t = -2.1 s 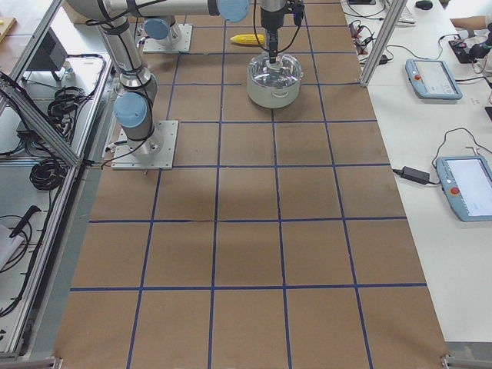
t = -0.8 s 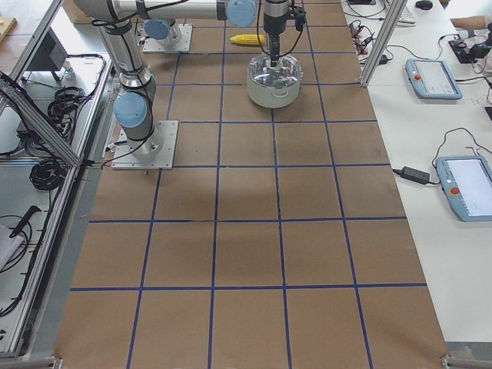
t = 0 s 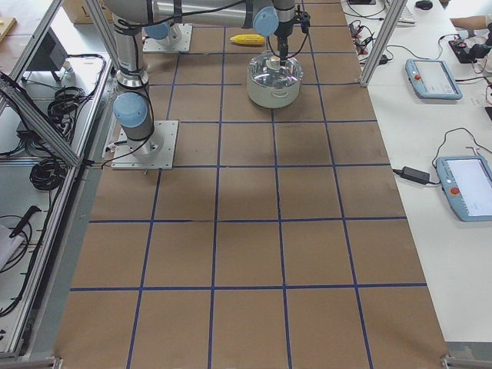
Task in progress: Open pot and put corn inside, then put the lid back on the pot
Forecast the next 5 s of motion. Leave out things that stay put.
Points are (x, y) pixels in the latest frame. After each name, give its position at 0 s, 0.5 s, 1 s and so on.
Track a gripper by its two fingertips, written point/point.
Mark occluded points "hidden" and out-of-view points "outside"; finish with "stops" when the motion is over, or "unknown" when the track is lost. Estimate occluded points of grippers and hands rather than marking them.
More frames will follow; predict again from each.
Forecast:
glass pot lid: (274, 68) (274, 68) (274, 68) (274, 68) (274, 68) (274, 68) (274, 68) (275, 68) (276, 66) (278, 65) (282, 62)

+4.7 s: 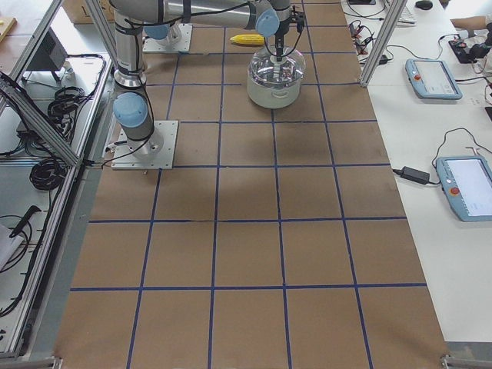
glass pot lid: (278, 64) (284, 60) (285, 58) (276, 58) (267, 58) stops
yellow corn cob: (248, 39) (248, 39) (248, 39) (248, 39) (248, 39) (248, 39) (248, 39) (248, 39) (248, 39) (246, 30) (245, 19)
robot's left gripper: outside outside/(254, 0) outside/(253, 3) (254, 8)/(253, 18) (255, 16)/(254, 25) (260, 24)/(258, 33) (258, 28)/(255, 37) (255, 32)/(252, 42) (254, 35)/(252, 44) (255, 37)/(254, 42) (253, 30)/(253, 33)
robot's right gripper: (280, 53)/(280, 61) (285, 46)/(286, 54) (286, 44)/(287, 52) (275, 40)/(276, 48) (265, 45)/(265, 52) stops

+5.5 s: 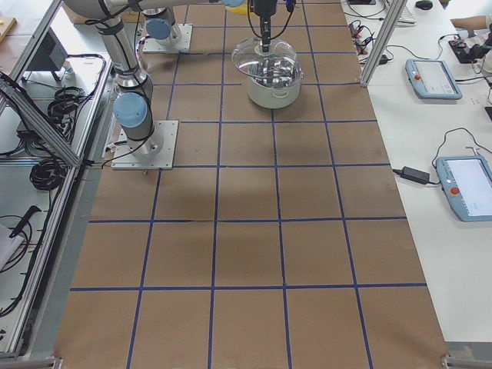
yellow corn cob: (244, 8) (251, 20) (259, 32) (269, 47) (275, 57) (276, 61) (277, 64) (277, 66) (277, 68) (276, 75) (275, 78)
robot's left gripper: (252, 10)/(252, 13) (255, 16)/(256, 18) (266, 32)/(267, 34) (280, 44)/(282, 47) (283, 56)/(285, 58) (282, 59)/(284, 62) (284, 61)/(285, 64) (284, 65)/(286, 67) (284, 60)/(288, 68) (283, 54)/(290, 65) (289, 31)/(292, 42)

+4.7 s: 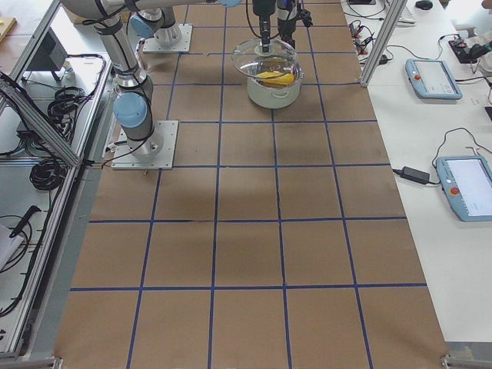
glass pot lid: (264, 58) (264, 58) (265, 58) (268, 57) (273, 56) (278, 58) (283, 61) (280, 64) (277, 67) stops
robot's left gripper: (285, 48)/(291, 59) (288, 13)/(290, 24) outside/(278, 7) outside/(268, 5) outside/(269, 4) outside/(269, 4) outside/(269, 5) outside/(270, 4) outside/(270, 1) outside outside
robot's right gripper: (265, 45)/(266, 52) (265, 45)/(265, 53) (264, 45)/(265, 52) (268, 45)/(269, 52) (274, 42)/(274, 49) (281, 47)/(280, 54) (285, 50)/(285, 57) (281, 54)/(281, 61) (277, 56)/(277, 63) stops

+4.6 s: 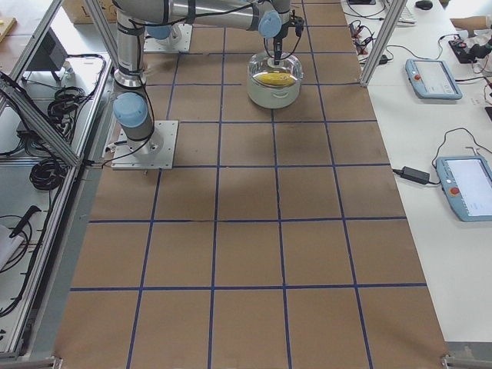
robot's right gripper: (277, 57)/(277, 64) (277, 58)/(277, 65) (277, 58)/(277, 65) (277, 58)/(277, 65) (279, 56)/(280, 65) (285, 48)/(286, 62) (289, 45)/(289, 59) (273, 45)/(270, 61) (268, 47)/(266, 63) (269, 50)/(267, 66) (262, 56)/(260, 72)

